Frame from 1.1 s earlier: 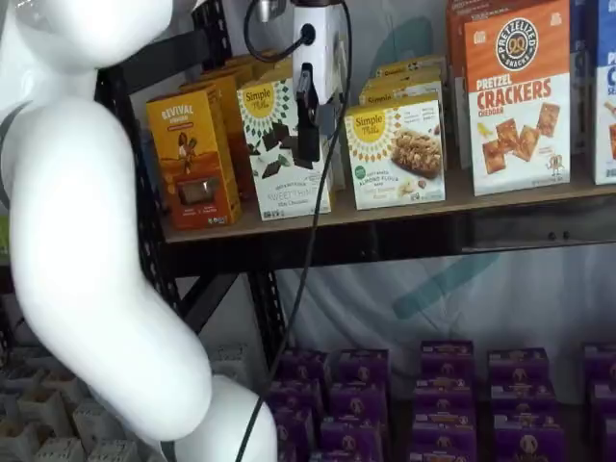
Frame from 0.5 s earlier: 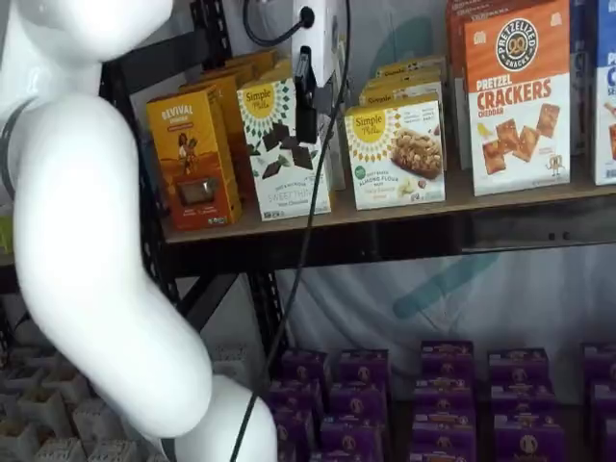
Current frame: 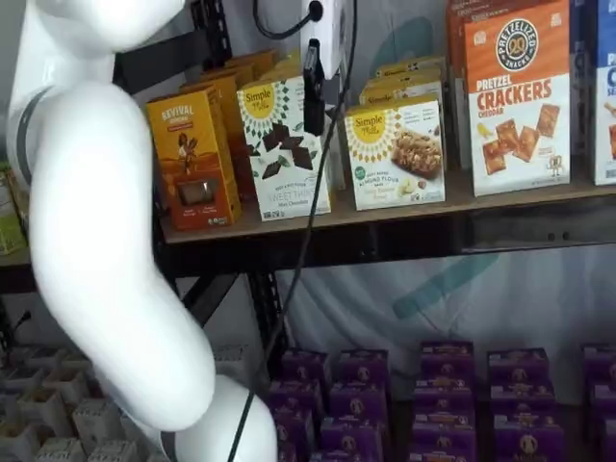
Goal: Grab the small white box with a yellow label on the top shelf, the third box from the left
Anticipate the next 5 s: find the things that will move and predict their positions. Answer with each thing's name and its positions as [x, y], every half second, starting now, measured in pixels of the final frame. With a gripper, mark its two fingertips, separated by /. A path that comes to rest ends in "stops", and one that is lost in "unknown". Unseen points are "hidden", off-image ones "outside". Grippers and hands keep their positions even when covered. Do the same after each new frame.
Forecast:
gripper: [314, 130]/[328, 104] [329, 123]/[342, 95] [348, 125]/[358, 97] [359, 127]/[367, 105] [364, 132]/[372, 113] [367, 142]/[375, 124] [368, 145]/[375, 128] [370, 141]/[375, 128] stops

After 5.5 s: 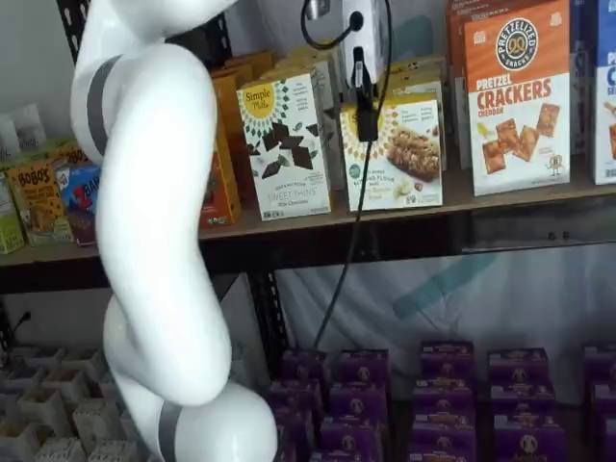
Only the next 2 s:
white almond flour bar box with yellow label: [392, 153] [382, 151] [371, 154] [360, 165] [349, 176]
gripper: [369, 136]/[372, 129] [359, 131]/[363, 124] [346, 131]/[350, 124] [332, 142]/[337, 134] [318, 155]/[324, 146]

